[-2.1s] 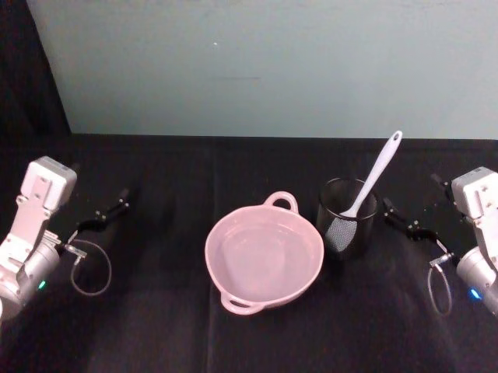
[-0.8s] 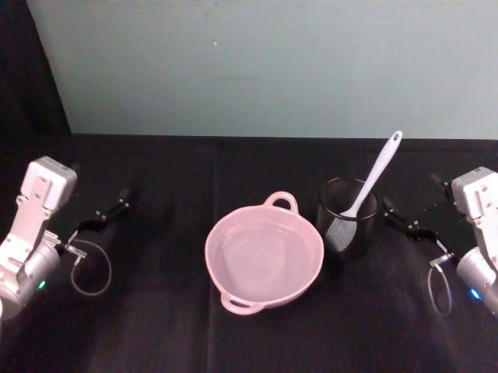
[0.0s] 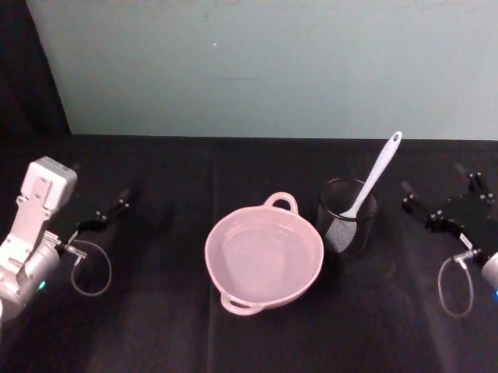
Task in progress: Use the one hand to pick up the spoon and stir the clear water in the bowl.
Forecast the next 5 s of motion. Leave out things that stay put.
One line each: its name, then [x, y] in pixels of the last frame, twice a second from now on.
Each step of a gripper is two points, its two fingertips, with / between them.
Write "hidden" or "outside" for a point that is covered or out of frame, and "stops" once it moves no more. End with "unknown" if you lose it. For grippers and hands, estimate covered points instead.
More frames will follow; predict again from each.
white silicone spoon: [363, 194] [363, 194] [363, 194] [363, 194] [363, 194] [363, 194] [364, 193] [364, 192] [364, 178] [368, 143] [339, 118]
robot's right gripper: [405, 190]/[455, 172] [406, 171]/[441, 176] [392, 166]/[422, 175] [380, 153]/[409, 163] [366, 148]/[395, 157] [367, 148]/[394, 157] [374, 150]/[388, 155] [381, 153]/[385, 154] [374, 137]/[379, 137] [370, 102]/[376, 99] [349, 64]/[355, 60]

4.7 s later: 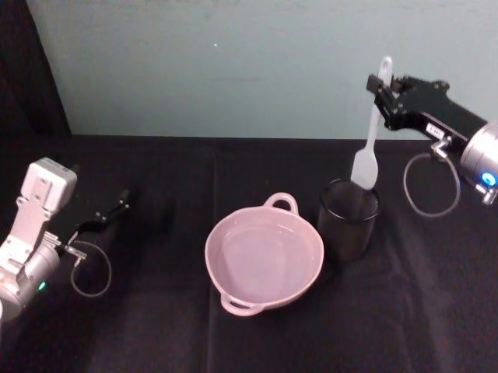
white silicone spoon: [372, 127] [317, 113] [289, 168] [259, 216] [243, 211] [256, 196] [271, 205] [259, 218] [244, 207] [268, 194] [269, 206]
robot's right gripper: [372, 84]/[378, 81] [316, 70]/[321, 66] [267, 145]/[271, 140] [251, 184]/[255, 179] [229, 182]/[233, 177] [243, 161]/[248, 157] [274, 167]/[279, 162] [246, 199]/[250, 194] [229, 175]/[234, 170] [256, 160]/[261, 155] [268, 173]/[273, 168]

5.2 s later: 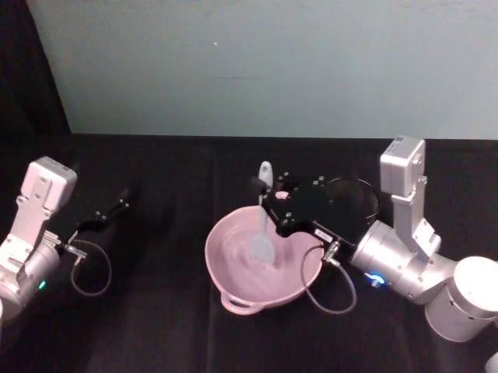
white silicone spoon: [264, 215] [240, 208] [268, 194] [289, 200] [285, 198] [281, 196] [273, 207] [254, 219] [245, 212] [263, 214] [269, 212]
robot's right gripper: [253, 186]/[258, 181] [229, 179]/[234, 174] [261, 159]/[267, 154] [277, 177]/[282, 172] [234, 196]/[238, 190] [247, 169]/[252, 164] [273, 173]/[278, 168] [237, 199]/[241, 194] [234, 170]/[239, 165] [270, 163]/[275, 159] [244, 194]/[249, 189]

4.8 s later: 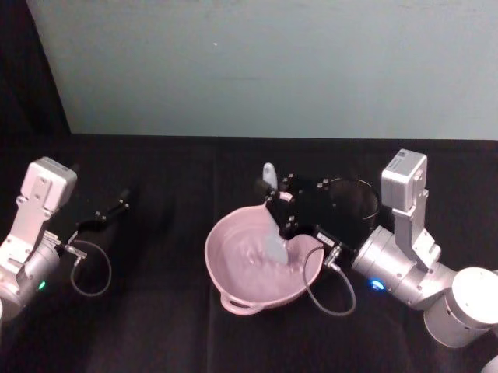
white silicone spoon: [273, 216] [264, 205] [264, 196] [272, 211] [252, 217] [259, 204] [270, 198] [255, 204] [240, 211] [255, 211] [271, 212]
robot's right gripper: [260, 185]/[265, 180] [225, 189]/[229, 183] [249, 161]/[254, 157] [271, 175]/[276, 169] [234, 192]/[239, 187] [243, 167]/[248, 163] [275, 164]/[280, 160] [251, 191]/[256, 186] [226, 180]/[231, 175] [261, 157]/[266, 153] [268, 172]/[273, 167]

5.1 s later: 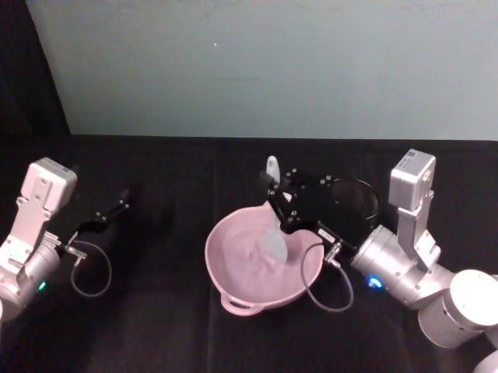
white silicone spoon: [274, 212] [250, 210] [261, 199] [279, 197] [281, 203] [298, 184] [342, 150] [373, 138] [369, 165] [362, 186] [361, 193]
robot's right gripper: [263, 178]/[268, 173] [229, 185]/[234, 180] [246, 162]/[251, 158] [277, 162]/[282, 158] [267, 172]/[273, 167] [280, 145]/[285, 141] [340, 87]/[345, 85] [387, 88]/[392, 88] [385, 115]/[389, 116] [376, 142]/[380, 143] [375, 149]/[379, 150]

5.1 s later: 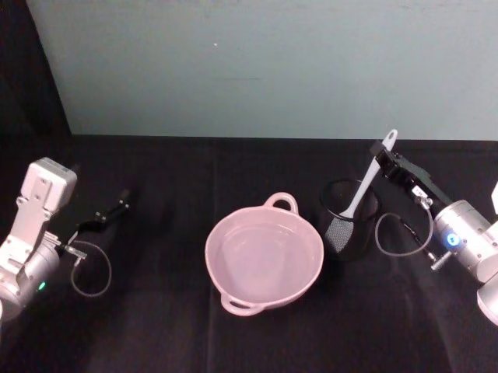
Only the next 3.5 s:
robot's right gripper: [375, 149]/[379, 150] [373, 148]/[380, 150] [366, 145]/[385, 151] [361, 151]/[394, 155] [365, 161]/[407, 155] [393, 177]/[442, 165] [421, 198]/[473, 188] [420, 198]/[472, 187]

